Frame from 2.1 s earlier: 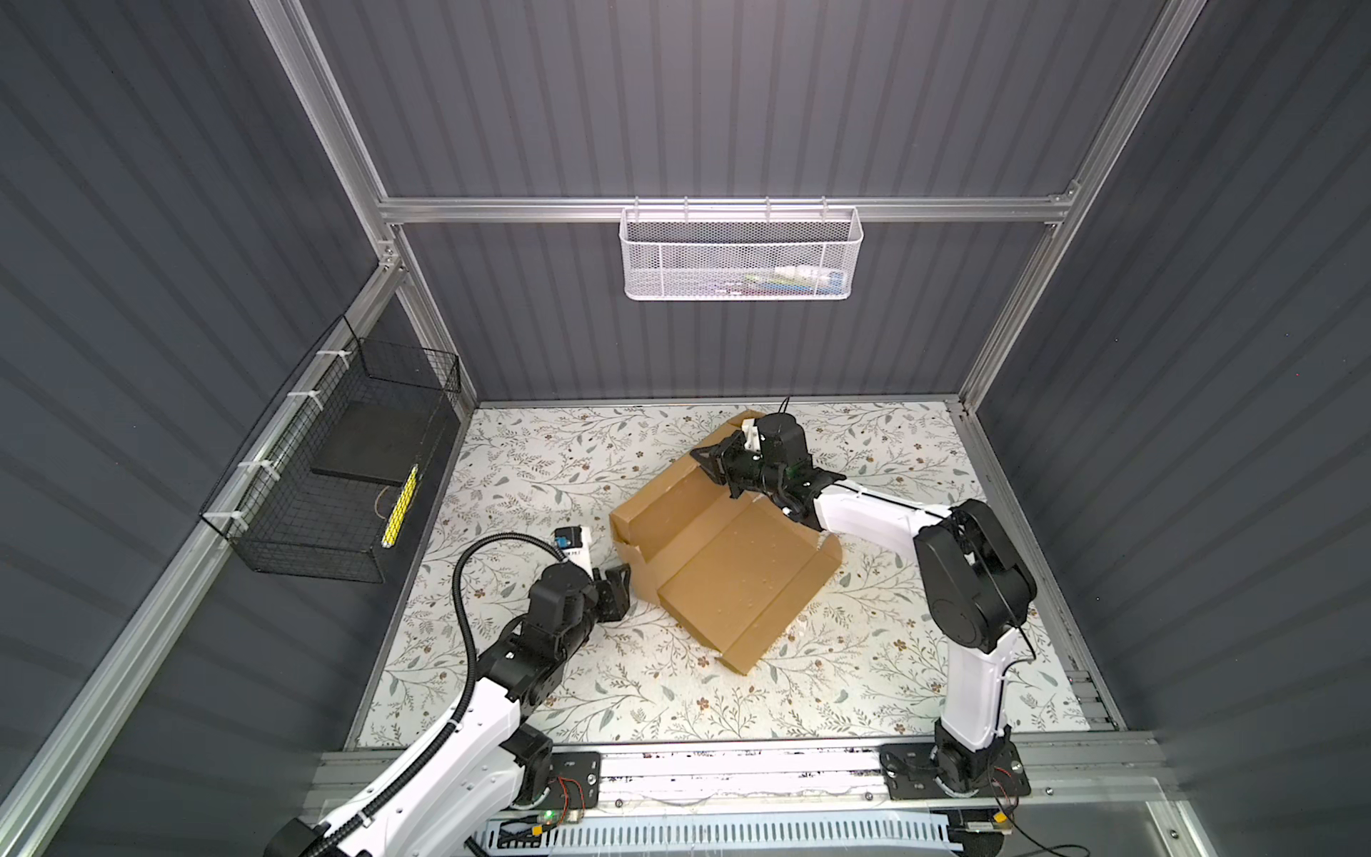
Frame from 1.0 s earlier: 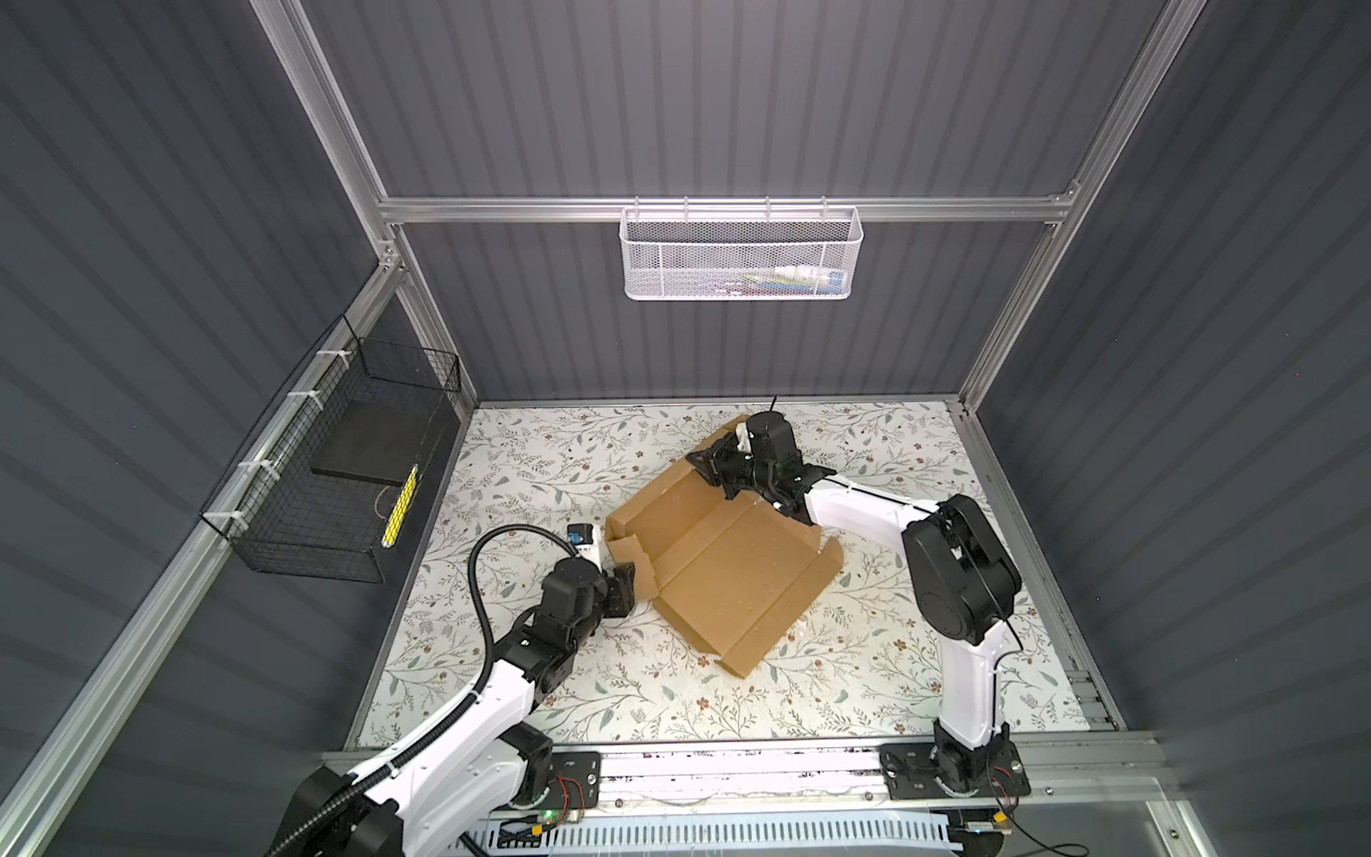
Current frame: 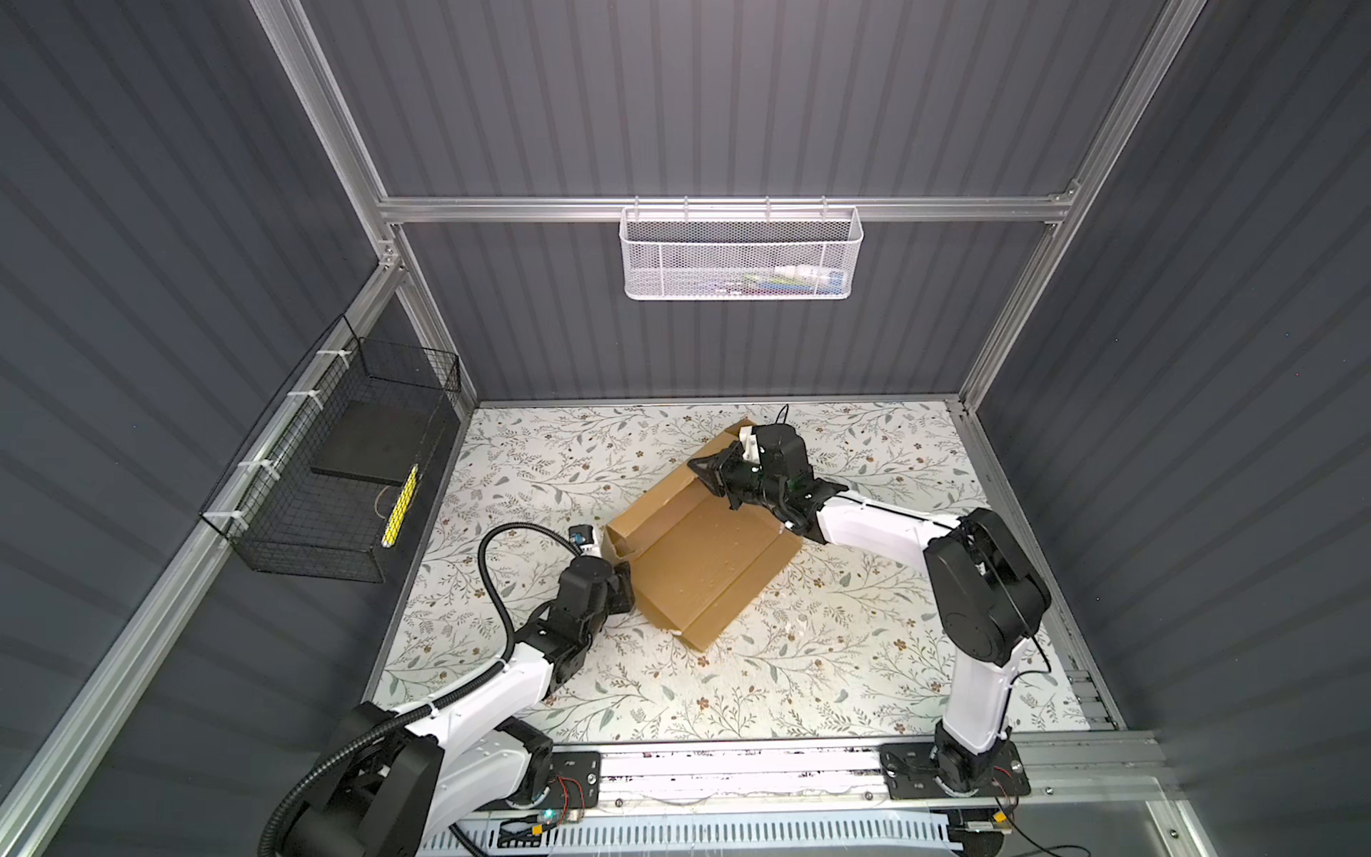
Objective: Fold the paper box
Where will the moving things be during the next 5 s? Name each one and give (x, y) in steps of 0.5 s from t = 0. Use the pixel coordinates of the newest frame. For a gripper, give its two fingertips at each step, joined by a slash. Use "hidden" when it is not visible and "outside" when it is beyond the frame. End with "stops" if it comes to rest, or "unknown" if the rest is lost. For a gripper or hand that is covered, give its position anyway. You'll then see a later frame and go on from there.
brown cardboard box: (705, 538) (698, 538) (696, 538) (693, 538) (691, 540) (689, 543) (688, 546) (688, 553) (693, 559) (702, 563) (713, 575)
robot's left gripper: (597, 570)/(626, 566) (593, 566)/(623, 560) (587, 565)/(620, 558) (580, 566)/(613, 559) (581, 559)/(613, 551) (586, 556)/(609, 550) (583, 548)/(597, 544) (581, 546)/(585, 544) (584, 540)/(587, 540) (596, 526)/(598, 526) (621, 513)/(623, 514)
robot's right gripper: (690, 464)/(691, 464) (684, 464)/(684, 464) (674, 462)/(674, 463) (670, 461)/(671, 462) (668, 464)/(668, 464) (666, 467)/(666, 467) (663, 469)/(663, 469) (661, 470)/(663, 475) (669, 476)/(679, 491) (686, 486)/(701, 501) (692, 484)/(708, 489)

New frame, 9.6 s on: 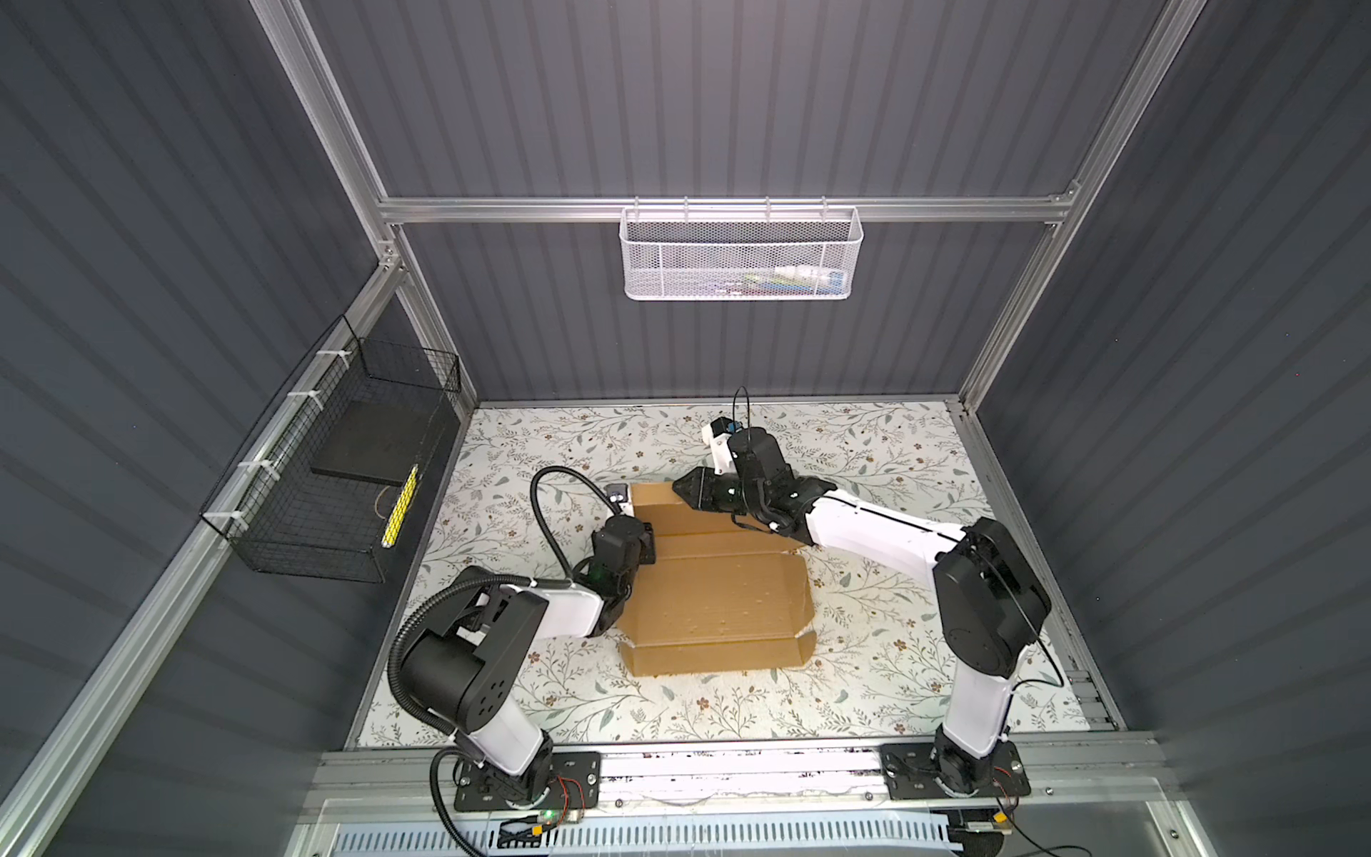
robot's right gripper: (675, 485)/(682, 485) (683, 480)/(705, 479) (742, 492)/(781, 487) (755, 493)/(795, 491) (746, 495)/(781, 495) (742, 495)/(776, 495) (755, 511)/(791, 509) (753, 520)/(790, 518) (760, 519)/(796, 519) (762, 524)/(798, 525) (767, 528)/(804, 529)

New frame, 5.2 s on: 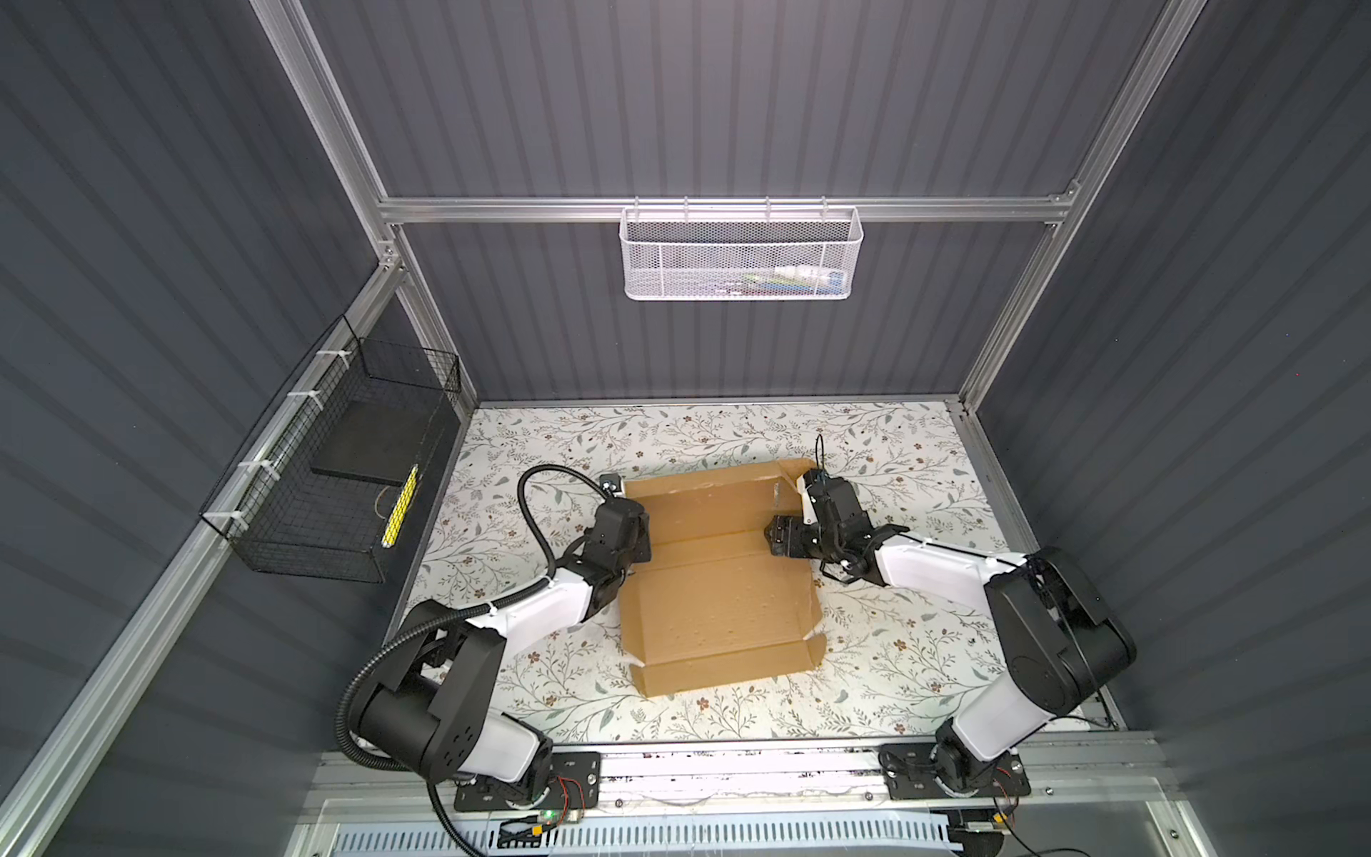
robot's right gripper: (768, 528)/(805, 529) (769, 531)/(806, 532) (768, 531)/(807, 531) (767, 531)/(806, 531) (769, 535)/(808, 534) (768, 536)/(807, 534) (758, 528)/(794, 524) (742, 527)/(777, 521) (747, 527)/(782, 521) (779, 522)/(815, 516) (793, 515)/(826, 511)

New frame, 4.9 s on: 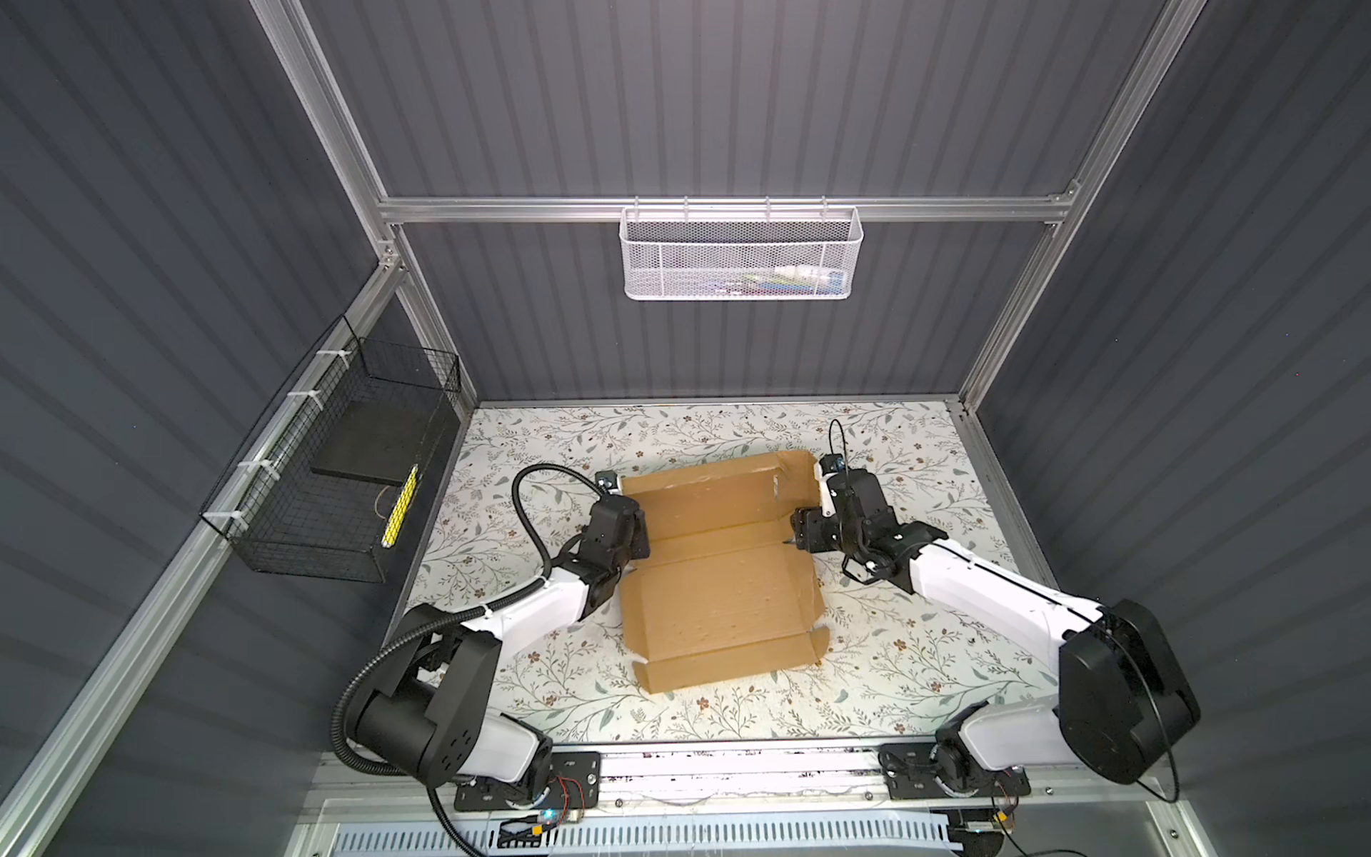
robot's right gripper: (794, 517)/(828, 513) (794, 514)/(824, 511) (794, 543)/(809, 541) (795, 577)/(801, 577) (796, 578)/(801, 578) (816, 563)/(825, 563) (806, 508)/(824, 507) (796, 501)/(806, 501) (794, 498)/(800, 498) (791, 502)/(798, 502) (798, 499)/(812, 499)

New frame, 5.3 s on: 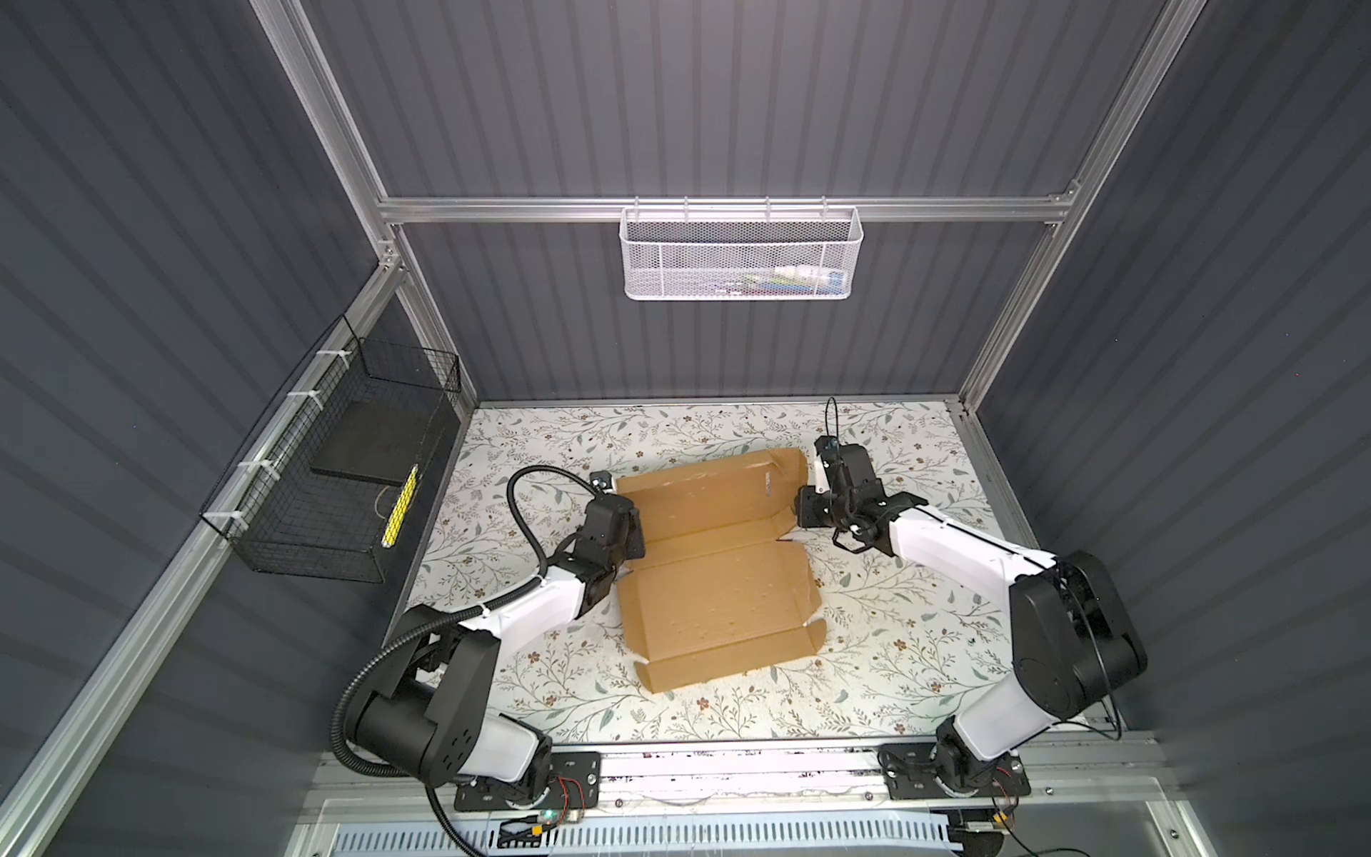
robot's right gripper: (797, 498)/(808, 498) (798, 497)/(802, 496) (792, 499)/(794, 499) (782, 522)/(784, 522) (779, 532)/(781, 532) (780, 533)/(783, 533) (782, 535)/(789, 534) (781, 531)/(797, 528) (799, 522)/(821, 518) (813, 523)/(835, 520) (795, 530)/(815, 524)

